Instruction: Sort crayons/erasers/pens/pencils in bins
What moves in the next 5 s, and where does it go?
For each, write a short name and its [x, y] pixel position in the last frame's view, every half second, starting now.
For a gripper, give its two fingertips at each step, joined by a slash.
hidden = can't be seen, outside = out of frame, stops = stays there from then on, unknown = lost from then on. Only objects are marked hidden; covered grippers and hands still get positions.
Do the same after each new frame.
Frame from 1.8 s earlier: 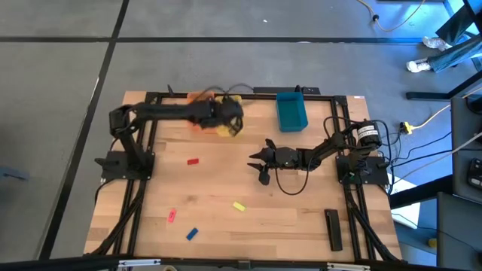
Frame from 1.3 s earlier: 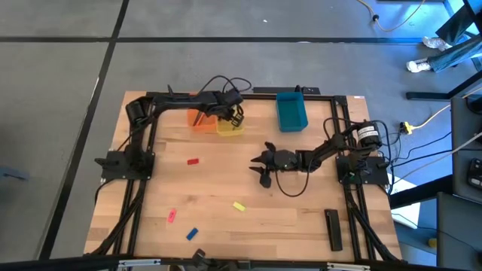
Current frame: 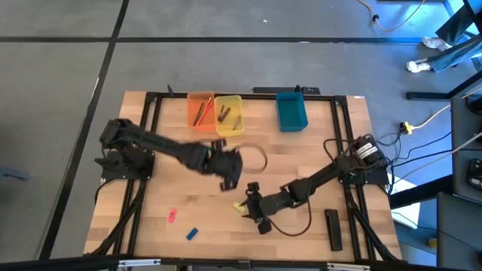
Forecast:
yellow eraser: [239, 206] [239, 206] [236, 207] [240, 191] [239, 188] stops
robot's left gripper: [233, 159]/[235, 165] [231, 185]/[232, 191] [229, 187]/[230, 192] [228, 190]/[230, 195] [231, 182]/[233, 187] [233, 184]/[234, 188] [239, 179]/[239, 184] [238, 181]/[238, 186] stops
robot's right gripper: [242, 217]/[240, 207] [242, 215]/[240, 202] [241, 208]/[241, 204] [242, 194]/[242, 191] [243, 190]/[243, 188] [243, 191]/[242, 189] [243, 190]/[242, 188] [245, 197]/[244, 189] [243, 193]/[243, 184] [244, 188]/[244, 187] [243, 188]/[243, 188]

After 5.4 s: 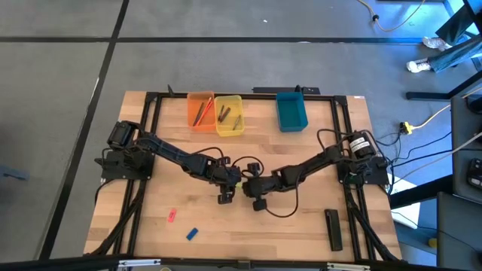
yellow eraser: [240, 186] [240, 186] [239, 186] [239, 186] [239, 186] hidden hidden [254, 187] hidden hidden hidden
robot's right gripper: [243, 187]/[243, 187] [246, 191]/[244, 186] [243, 188]/[242, 183] [243, 186]/[243, 184] [242, 184]/[242, 183] [245, 174]/[245, 174] [247, 181]/[247, 181] [257, 185]/[257, 179] [253, 191]/[255, 181] [254, 188]/[254, 186] [258, 182]/[258, 180]

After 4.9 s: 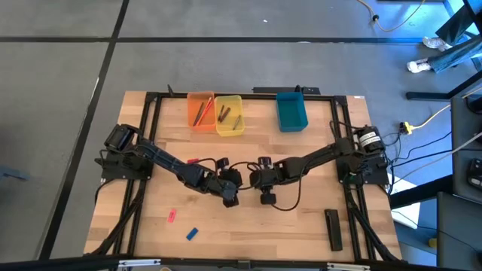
yellow eraser: hidden hidden hidden hidden hidden [251, 129] [273, 110] [291, 104] [288, 109] [290, 109] [287, 114]
robot's left gripper: [241, 177]/[242, 184] [248, 175]/[250, 182] [251, 184]/[251, 191] [251, 182]/[251, 189] [251, 181]/[251, 181] [248, 136]/[248, 136] [271, 111]/[271, 111] [293, 100]/[293, 100] [286, 112]/[286, 113] [290, 110]/[291, 112] [290, 107]/[292, 111]
robot's right gripper: [256, 184]/[256, 182] [254, 184]/[254, 182] [253, 184]/[252, 183] [250, 185]/[250, 183] [251, 182]/[250, 178] [266, 168]/[268, 159] [279, 169]/[281, 161] [302, 141]/[308, 135] [300, 140]/[306, 135] [299, 135]/[305, 130] [301, 128]/[308, 124]

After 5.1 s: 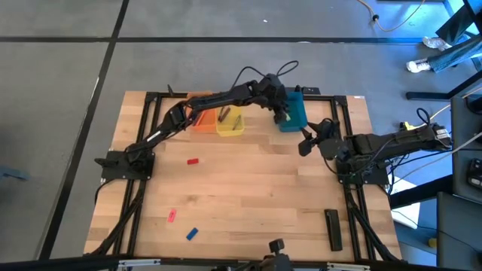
robot's left gripper: [289, 108]/[290, 112] [269, 121]/[270, 125] [234, 132]/[235, 137] [211, 141]/[213, 146] [201, 148]/[203, 152] [193, 147]/[196, 151] [191, 144]/[195, 148] [192, 152]/[195, 156] [190, 153]/[194, 157] [190, 148]/[194, 152] [192, 153]/[195, 157]
robot's right gripper: [301, 127]/[307, 123] [281, 136]/[285, 130] [256, 146]/[259, 138] [225, 155]/[226, 147] [202, 167]/[202, 158] [193, 164]/[193, 155] [197, 160]/[197, 158] [209, 159]/[209, 159] [206, 156]/[206, 155] [197, 159]/[197, 150] [195, 162]/[194, 157]

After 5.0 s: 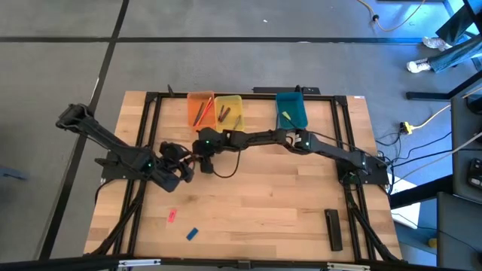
red eraser: hidden [198, 160] [216, 166] [233, 165] [247, 174] [257, 181] [259, 180] [259, 175] [260, 173] [259, 168] [258, 159]
robot's left gripper: [192, 153]/[195, 157] [193, 160]/[197, 163] [206, 173]/[208, 177] [218, 179]/[220, 184] [241, 173]/[241, 182] [257, 180]/[256, 189] [258, 179]/[258, 187] [257, 176]/[257, 179] [258, 174]/[258, 181] [259, 176]/[259, 179] [260, 161]/[260, 161]
robot's right gripper: [195, 162]/[194, 157] [198, 160]/[198, 159] [219, 168]/[219, 167] [236, 164]/[236, 163] [254, 180]/[254, 178] [264, 181]/[264, 180] [262, 181]/[262, 180] [261, 180]/[261, 178] [263, 175]/[264, 174] [261, 176]/[262, 175] [265, 176]/[266, 171]

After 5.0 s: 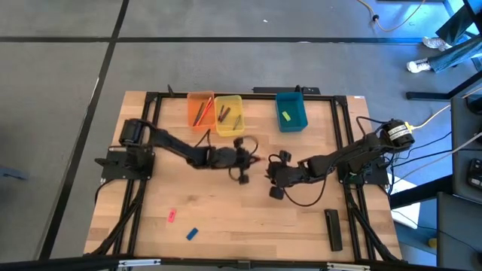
red eraser: [258, 159] [270, 141] [281, 123] [291, 109] hidden hidden [282, 113] stops
robot's left gripper: [260, 161]/[260, 161] [273, 125]/[273, 126] [287, 115]/[287, 115] [288, 112]/[288, 112] [287, 111]/[288, 113] [292, 109]/[294, 113] [291, 107]/[293, 112] [255, 144]/[257, 150] [236, 170]/[238, 177] [220, 174]/[222, 180] [203, 164]/[205, 169]
robot's right gripper: [265, 176]/[266, 171] [271, 195]/[271, 187] [280, 185]/[282, 177] [289, 163]/[294, 157] [290, 162]/[295, 155] [289, 162]/[295, 156] [290, 164]/[295, 157] [283, 165]/[287, 159] [264, 184]/[265, 176] [237, 207]/[236, 198] [211, 213]/[210, 205]

